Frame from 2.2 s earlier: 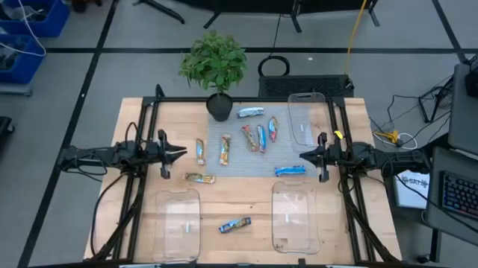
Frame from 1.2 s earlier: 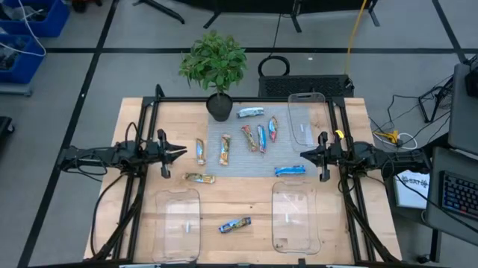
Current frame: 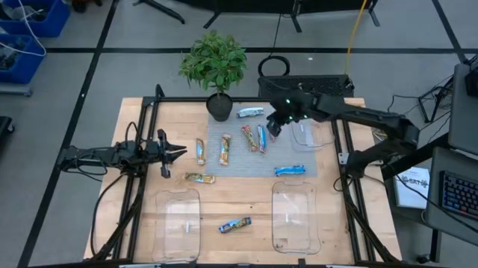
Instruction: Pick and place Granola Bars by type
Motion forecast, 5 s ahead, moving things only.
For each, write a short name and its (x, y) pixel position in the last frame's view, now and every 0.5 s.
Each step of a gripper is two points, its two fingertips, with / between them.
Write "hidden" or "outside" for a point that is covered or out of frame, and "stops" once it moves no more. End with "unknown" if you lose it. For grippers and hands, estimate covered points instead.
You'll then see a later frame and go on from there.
blue and red granola bar: (273, 129) hidden hidden hidden hidden hidden hidden (277, 111) (289, 111) (302, 111) hidden
robot's right gripper: (269, 116)/(269, 116) (271, 131)/(271, 131) (271, 136)/(274, 131) (271, 136)/(275, 130) (270, 135)/(273, 130) (275, 134)/(275, 134) (272, 127)/(272, 127) (276, 116)/(276, 116) (296, 119)/(296, 119) (315, 123)/(315, 123) (320, 125)/(320, 125)

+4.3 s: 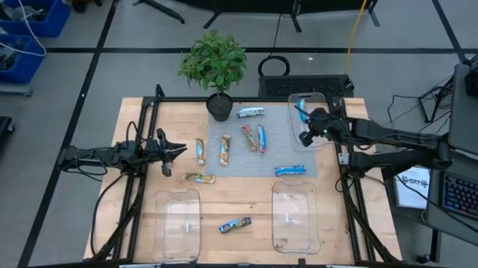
blue and red granola bar: (302, 111) hidden hidden hidden hidden hidden hidden hidden (311, 125) stops
robot's right gripper: (309, 118)/(309, 118) (317, 125)/(317, 125) (313, 126)/(313, 126) (314, 127)/(315, 127) (312, 127)/(315, 125) (310, 126)/(314, 123) (293, 116)/(296, 113) (283, 136)/(284, 131) (290, 137)/(290, 133) (291, 134)/(292, 130) (290, 141)/(292, 137)

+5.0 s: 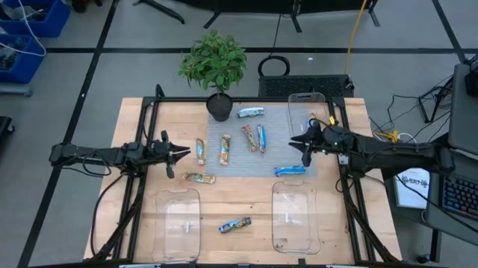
robot's right gripper: (290, 141)/(292, 137) (277, 141)/(279, 137) (270, 132)/(273, 129) (264, 135)/(267, 132) (261, 141)/(264, 138) (259, 141)/(262, 138) (263, 142)/(266, 139) (263, 141)/(264, 141) (259, 138)/(259, 138) (259, 132)/(259, 132) (259, 148)/(262, 144)

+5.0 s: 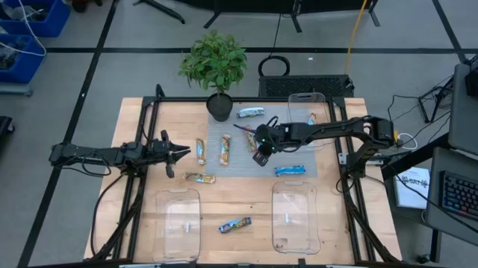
blue granola bar: hidden hidden hidden hidden (260, 135) (273, 127) (285, 123) (296, 119) (307, 119) (315, 117) (313, 107)
robot's right gripper: (259, 148)/(262, 144) (257, 146)/(263, 140) (256, 149)/(261, 144) (258, 146)/(258, 146) (258, 138)/(258, 138) (272, 128)/(272, 128) (280, 124)/(280, 124) (295, 122)/(295, 122) (308, 123)/(309, 123) (312, 119)/(312, 119) (307, 108)/(307, 108)

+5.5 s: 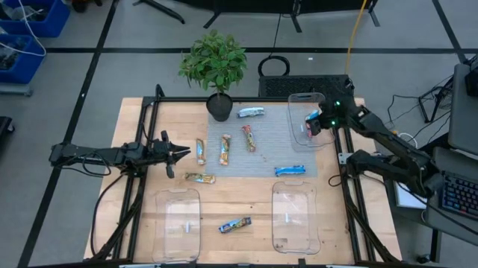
blue granola bar: (314, 115) hidden hidden hidden (301, 132) stops
robot's right gripper: (308, 118)/(308, 118) (304, 125)/(304, 125) (301, 124)/(303, 123) (293, 118)/(296, 116) (257, 127)/(257, 122) (245, 137)/(246, 131) (247, 139)/(249, 134) (247, 136)/(249, 132) (247, 142)/(249, 138) (245, 144)/(248, 140) (247, 145)/(250, 142)

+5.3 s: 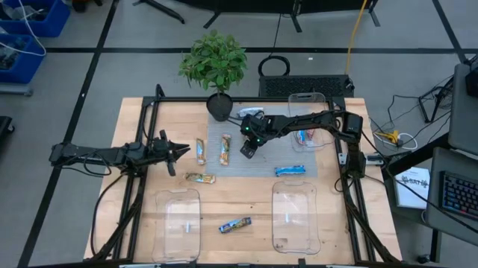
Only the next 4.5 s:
red and green granola bar: hidden hidden (246, 143) (244, 144) (244, 144) (244, 143) (244, 143) (241, 142) (236, 144) (235, 143)
robot's right gripper: (247, 145)/(249, 142) (247, 143)/(247, 143) (244, 151)/(244, 150) (246, 150)/(251, 142) (246, 152)/(250, 145) (245, 152)/(250, 145) (245, 151)/(250, 145) (246, 148)/(247, 147) (243, 147)/(243, 147) (243, 144)/(243, 144)

